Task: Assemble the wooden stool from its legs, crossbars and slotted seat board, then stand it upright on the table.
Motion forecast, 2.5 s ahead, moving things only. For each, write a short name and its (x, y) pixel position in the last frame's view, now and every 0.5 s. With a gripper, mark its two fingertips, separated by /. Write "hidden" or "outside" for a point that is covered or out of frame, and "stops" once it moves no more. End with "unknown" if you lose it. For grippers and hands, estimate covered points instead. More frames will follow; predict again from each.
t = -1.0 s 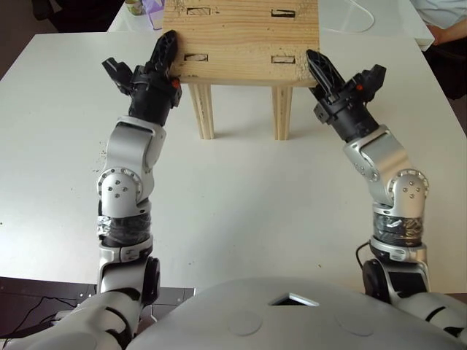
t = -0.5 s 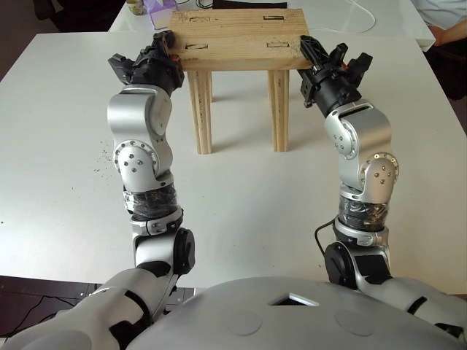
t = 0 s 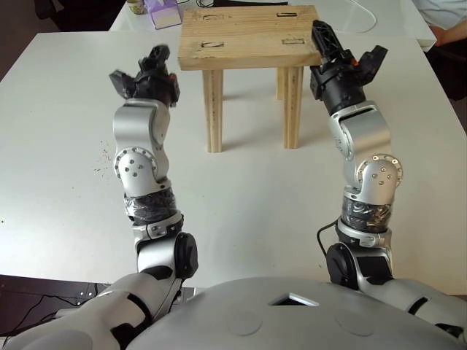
wooden stool: (251, 63) (262, 63) (262, 61) (264, 54) (266, 47) (267, 42)
left gripper: (165, 46)/(158, 57) (130, 53)/(108, 70) (116, 104)/(74, 132) (144, 112)/(108, 131) (172, 121)/(142, 130) (194, 128)/(169, 130)
right gripper: (315, 21)/(311, 52) (343, 29)/(353, 53) (374, 60)/(412, 75) (351, 82)/(385, 90) (328, 103)/(357, 106) (310, 120)/(336, 119)

